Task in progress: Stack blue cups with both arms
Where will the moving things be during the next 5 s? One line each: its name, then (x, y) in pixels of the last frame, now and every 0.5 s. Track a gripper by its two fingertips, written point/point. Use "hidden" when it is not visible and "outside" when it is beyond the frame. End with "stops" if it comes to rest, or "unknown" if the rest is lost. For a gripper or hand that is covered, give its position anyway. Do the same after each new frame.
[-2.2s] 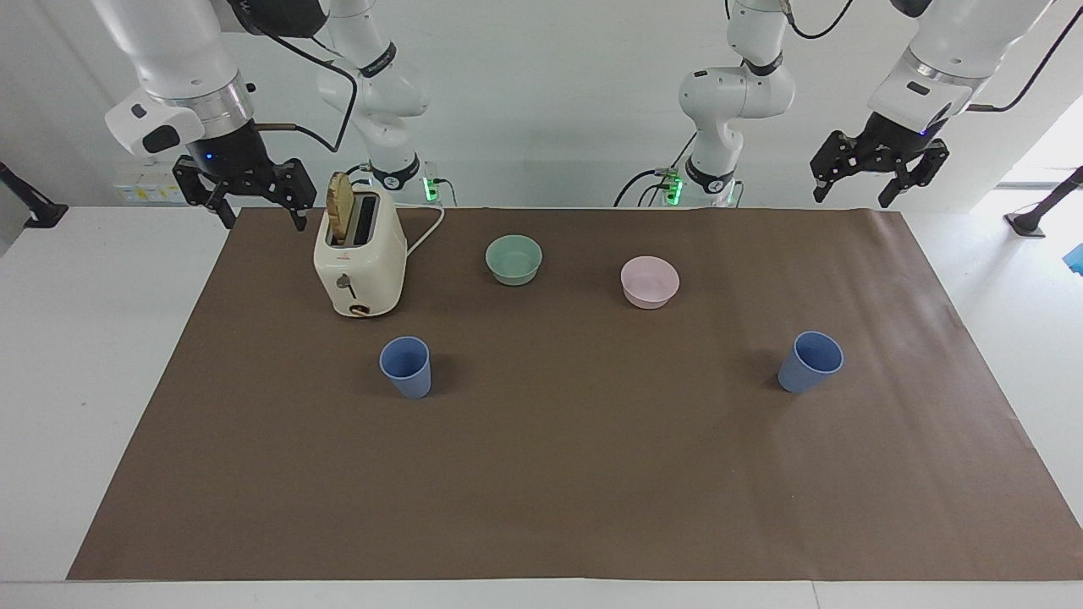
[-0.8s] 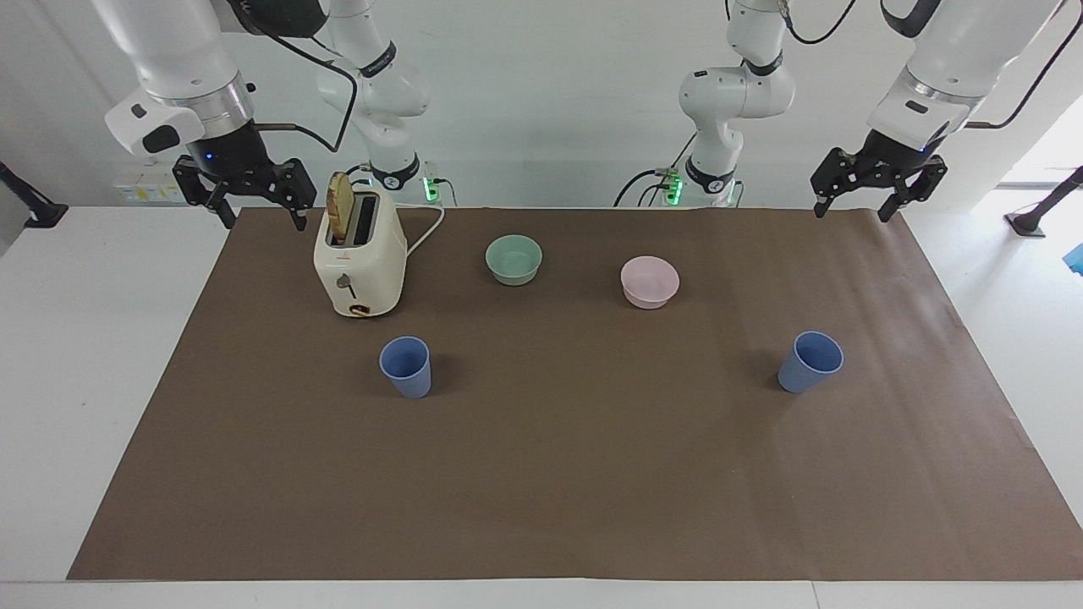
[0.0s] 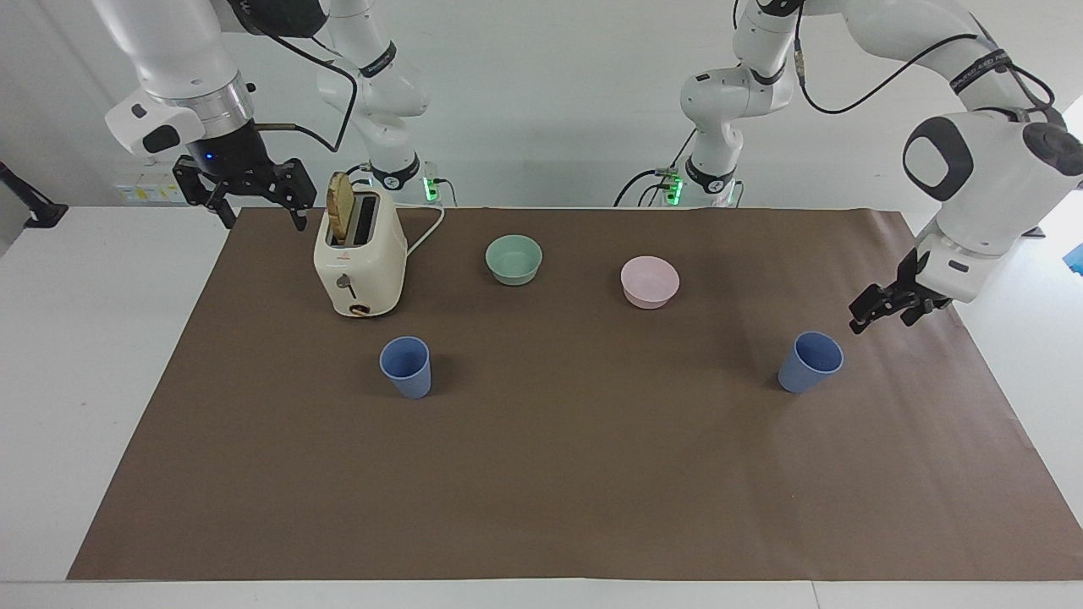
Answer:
blue cup: (811, 362) (811, 362) (811, 363) (791, 358) (708, 338) (627, 348) (600, 356) (594, 357) stops
robot's left gripper: (839, 351)/(883, 341) (828, 356)/(868, 346) (832, 358)/(838, 357) (840, 343)/(842, 343) (731, 325)/(732, 325) (644, 342)/(646, 341) (619, 350)/(621, 350) (612, 351)/(614, 351) (610, 356)/(615, 355) (605, 357)/(644, 347) (687, 323)/(736, 316)
robot's right gripper: (234, 224)/(300, 227) (234, 224)/(300, 227) (234, 224)/(300, 227) (234, 224)/(300, 227) (234, 224)/(300, 227) (234, 224)/(300, 227) (234, 224)/(300, 227) (234, 224)/(300, 227) (233, 224)/(300, 227) (239, 227)/(305, 228) (265, 255)/(330, 252)

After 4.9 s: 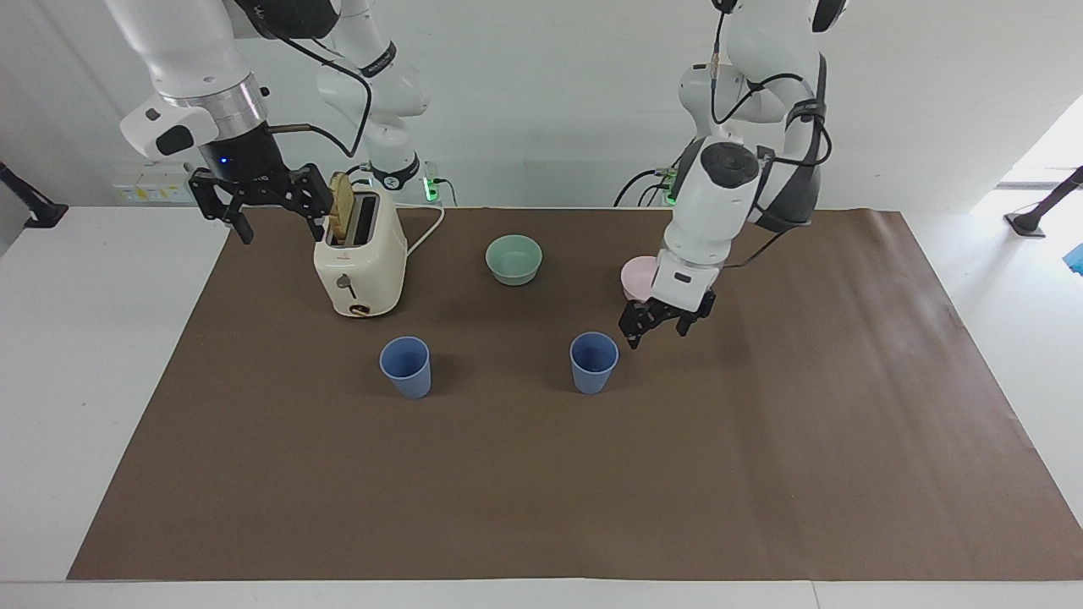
blue cup: (406, 367) (406, 367) (406, 367) (406, 367) (406, 367) (406, 367) (409, 363) (442, 342) (559, 309) (595, 311) (594, 317)
robot's left gripper: (663, 335)/(710, 325) (754, 279)/(810, 282) (787, 224)/(848, 228) (794, 213)/(854, 216) (813, 198)/(873, 201) stops
robot's right gripper: (257, 245)/(323, 243) (332, 319)/(386, 313) (342, 329)/(393, 324) (352, 348)/(400, 343) (354, 362)/(402, 357) (371, 368)/(395, 366) (388, 367)/(390, 366) (446, 329)/(448, 329) (537, 303)/(540, 303) (568, 309)/(570, 309) (571, 316)/(574, 316)

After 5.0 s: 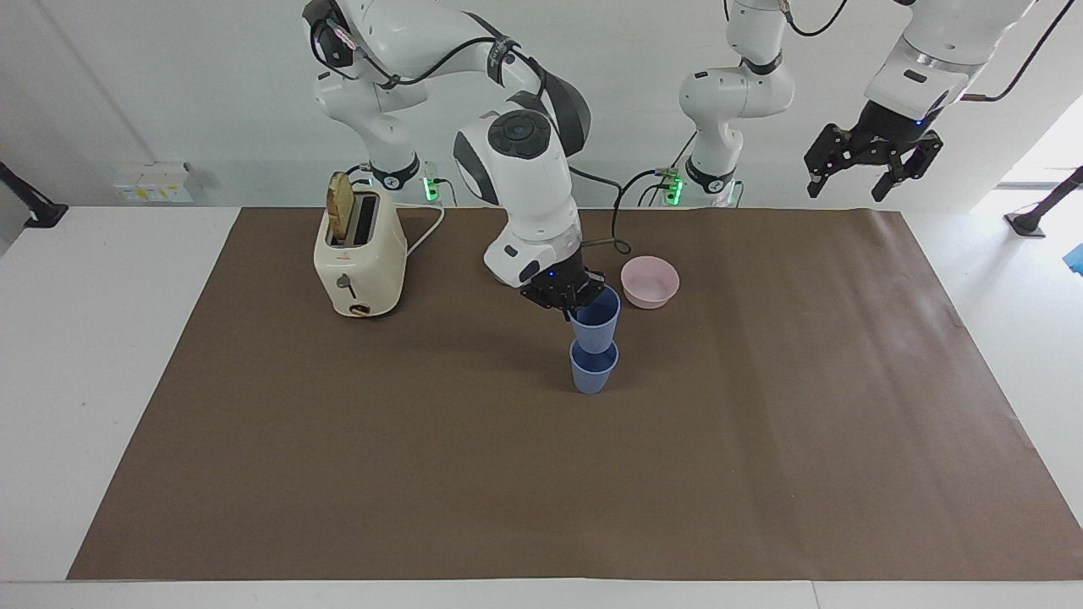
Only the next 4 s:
blue cup: (594, 318) (594, 325) (593, 335) (593, 341) (594, 353) stops
robot's right gripper: (571, 317)/(573, 317) (571, 325)/(573, 325) (569, 335)/(571, 335) (567, 340)/(569, 340) (560, 343)/(578, 343) (527, 344)/(575, 345) (437, 320)/(492, 322) (331, 306)/(391, 309) (217, 261)/(280, 266)

